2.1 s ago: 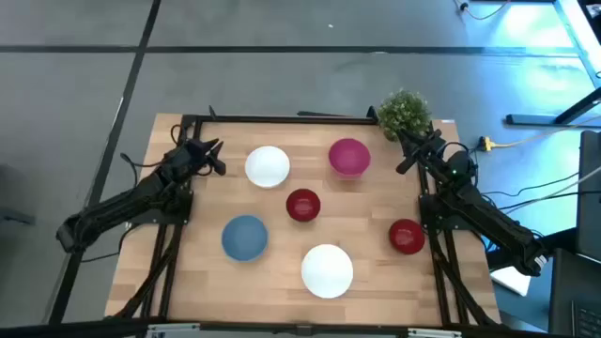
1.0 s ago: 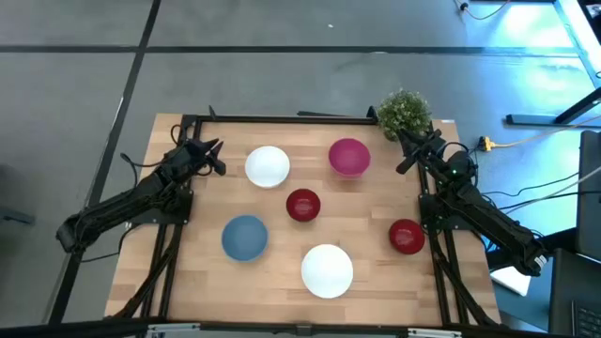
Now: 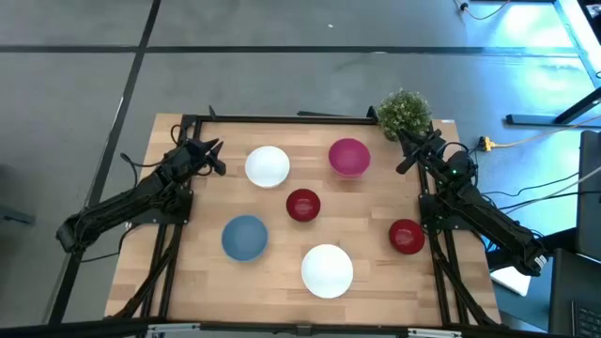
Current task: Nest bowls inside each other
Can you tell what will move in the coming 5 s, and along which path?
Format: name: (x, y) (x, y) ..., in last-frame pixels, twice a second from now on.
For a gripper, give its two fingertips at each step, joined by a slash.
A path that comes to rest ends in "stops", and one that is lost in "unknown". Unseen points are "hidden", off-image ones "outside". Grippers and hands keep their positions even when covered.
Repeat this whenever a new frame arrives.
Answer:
robot's right gripper: (398, 131)/(401, 129) (398, 131)/(401, 129) (398, 131)/(401, 129) (398, 131)/(401, 129) (398, 131)/(401, 129) (398, 131)/(401, 129) (394, 137)/(396, 134) (394, 138)/(395, 135) (375, 149)/(376, 146) (362, 174)/(362, 170) (356, 214)/(355, 211)

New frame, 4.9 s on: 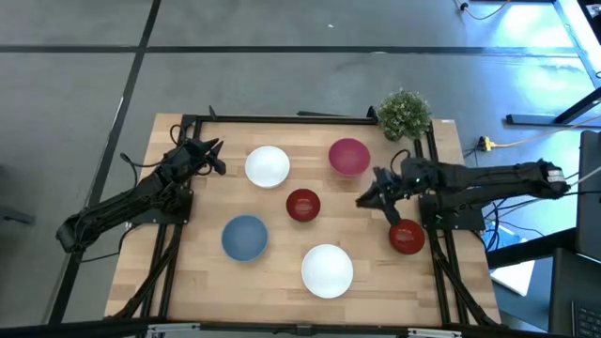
white bowl: (327, 271) (327, 271) (327, 271) (327, 271) (327, 271) (327, 272) (327, 272) (329, 272) (333, 266) (315, 225) (297, 184)
robot's right gripper: (357, 207)/(356, 204) (346, 224)/(346, 220) (339, 226)/(339, 215) (342, 244)/(342, 234) (332, 252)/(333, 240) (332, 253)/(333, 243) (334, 251)/(334, 247) (335, 249)/(335, 248) (335, 242)/(335, 242) (314, 206)/(314, 206) (304, 148)/(304, 148)

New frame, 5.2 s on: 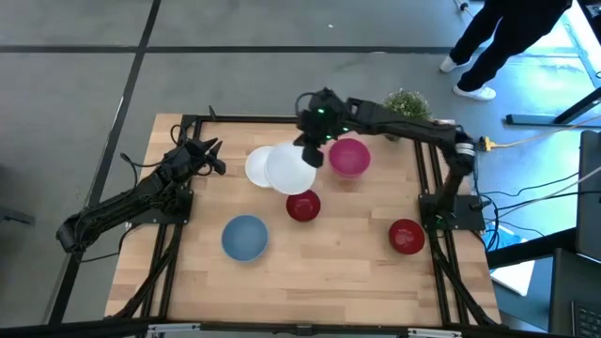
white bowl: (290, 168) (276, 169) (269, 164) (268, 163) (268, 166) (270, 169) stops
robot's right gripper: (294, 145)/(294, 145) (273, 145)/(273, 145) (270, 141)/(270, 141) (270, 140)/(270, 140) (270, 145)/(270, 145) (273, 150)/(274, 148) (269, 149)/(270, 146) (279, 150)/(279, 146) (288, 144)/(288, 143) (297, 133)/(297, 132) (302, 147)/(302, 146)

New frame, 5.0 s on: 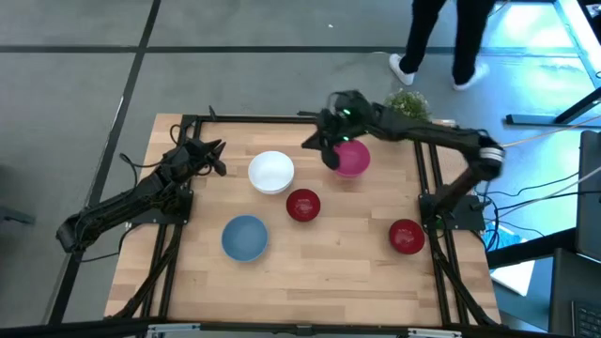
robot's left gripper: (221, 141)/(225, 143) (230, 141)/(233, 144) (233, 145)/(235, 149) (237, 153)/(238, 156) (245, 167)/(246, 171) (247, 176)/(249, 182) (245, 196)/(246, 202) (244, 204)/(245, 209) (241, 209)/(242, 215) (239, 213)/(239, 220) (235, 212)/(236, 219)
robot's right gripper: (302, 147)/(302, 146) (334, 166)/(334, 165) (352, 181)/(352, 179) (361, 183)/(360, 181) (360, 180)/(360, 178) (360, 180)/(360, 178) (360, 174)/(360, 172) stops

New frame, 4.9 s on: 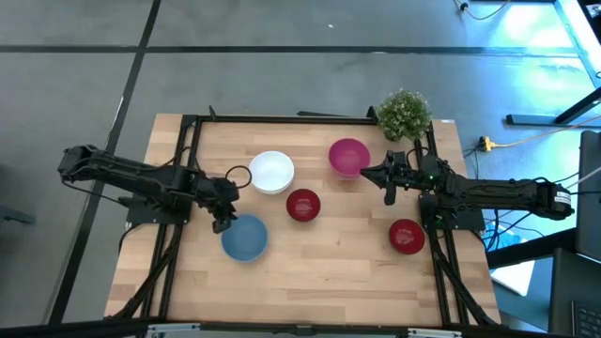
blue bowl: (244, 238) (242, 236) (240, 236) (251, 218) (261, 183) (267, 169) (267, 168) (270, 172) stops
robot's left gripper: (236, 211)/(237, 218) (235, 214)/(236, 220) (237, 217)/(237, 217) (251, 199)/(251, 199) (255, 159)/(255, 159) (261, 148)/(261, 148) (261, 151)/(261, 152) (261, 149)/(263, 153) (263, 136)/(265, 140) (281, 122)/(282, 126) (263, 134)/(265, 138)

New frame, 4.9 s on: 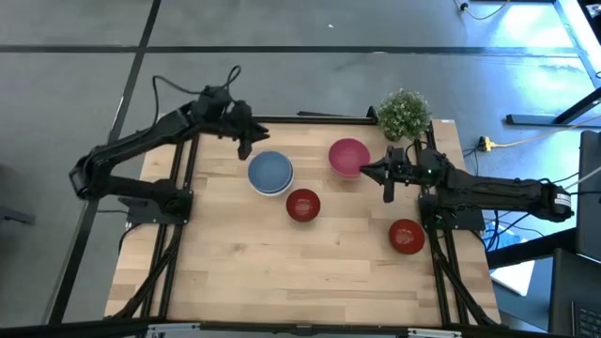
robot's left gripper: (267, 131)/(268, 135) (249, 143)/(250, 147) (241, 151)/(242, 154) stops
robot's right gripper: (360, 169)/(360, 168) (363, 156)/(364, 154) (364, 158)/(364, 157) (370, 153)/(371, 152) (369, 154)/(374, 150) (371, 150)/(376, 145) (365, 153)/(372, 148) (368, 150)/(376, 145) (367, 152)/(374, 148) (364, 155)/(371, 151) (365, 155)/(369, 152)

